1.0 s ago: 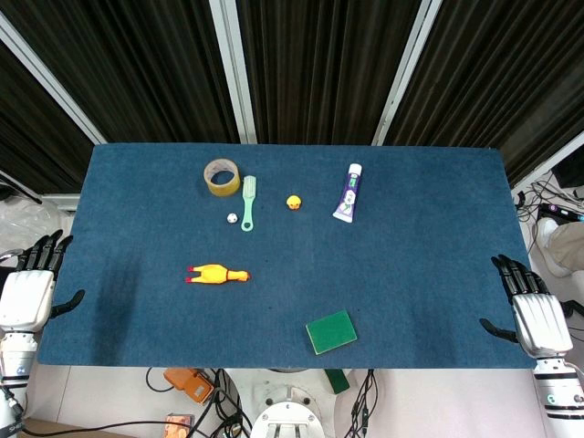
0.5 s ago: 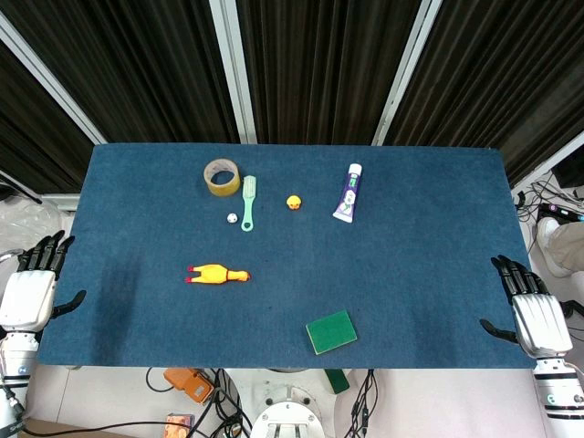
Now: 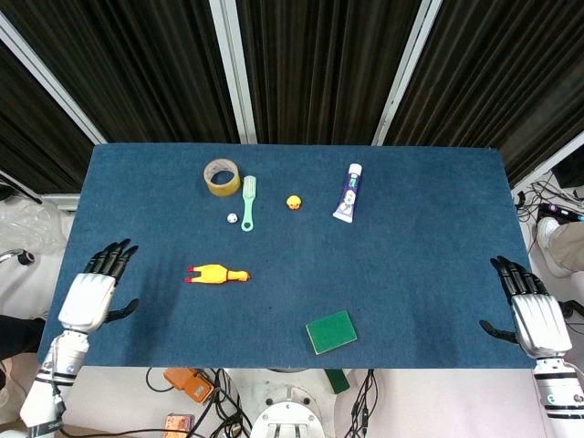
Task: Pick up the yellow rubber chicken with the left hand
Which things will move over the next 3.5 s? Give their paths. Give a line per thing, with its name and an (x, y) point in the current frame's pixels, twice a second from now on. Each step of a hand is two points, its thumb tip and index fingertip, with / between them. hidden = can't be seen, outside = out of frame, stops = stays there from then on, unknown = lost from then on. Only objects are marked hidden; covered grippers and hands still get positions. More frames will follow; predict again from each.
yellow rubber chicken: (215, 274) (215, 274) (215, 274) (215, 274) (214, 276) (212, 273) (202, 258) (182, 234)
left robot hand: (137, 301)/(137, 247) (201, 297)/(211, 245) (214, 290)/(226, 253) (209, 286)/(218, 258) (209, 287)/(219, 263) (208, 282)/(214, 263) (197, 270)/(203, 250) (178, 245)/(178, 228)

